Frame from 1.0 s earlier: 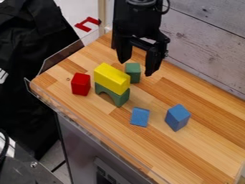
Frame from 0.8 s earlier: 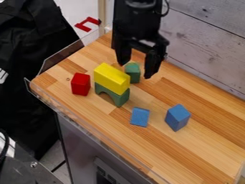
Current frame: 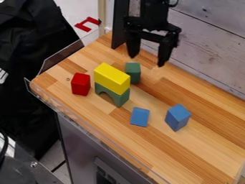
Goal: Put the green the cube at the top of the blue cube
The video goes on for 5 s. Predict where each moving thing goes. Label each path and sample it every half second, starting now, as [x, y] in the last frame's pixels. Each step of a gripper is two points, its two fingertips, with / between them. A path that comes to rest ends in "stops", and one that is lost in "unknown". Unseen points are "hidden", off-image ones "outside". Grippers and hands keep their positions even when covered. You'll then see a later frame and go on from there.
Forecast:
green cube: [133, 73] [133, 73] [133, 73] [133, 73] [132, 69] [140, 56] [173, 66] [171, 90] [176, 99] [181, 106] [181, 107]
black robot gripper: [132, 57]/[161, 66] [117, 60]/[147, 62] [113, 62]/[143, 62] [116, 74]/[145, 76] [119, 75]/[143, 76] [129, 63]/[150, 67] [160, 69]/[180, 80] [157, 93]/[176, 105] [162, 100]/[181, 114] [166, 106]/[185, 120] [164, 101]/[187, 117]

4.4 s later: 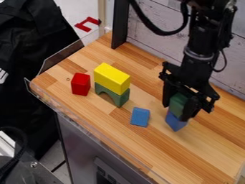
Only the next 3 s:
black robot gripper: [166, 106]/[185, 121] [164, 102]/[187, 118] [162, 98]/[189, 115] [151, 76]/[181, 92] [134, 41]/[165, 56] [130, 48]/[159, 62] [127, 54]/[153, 68]

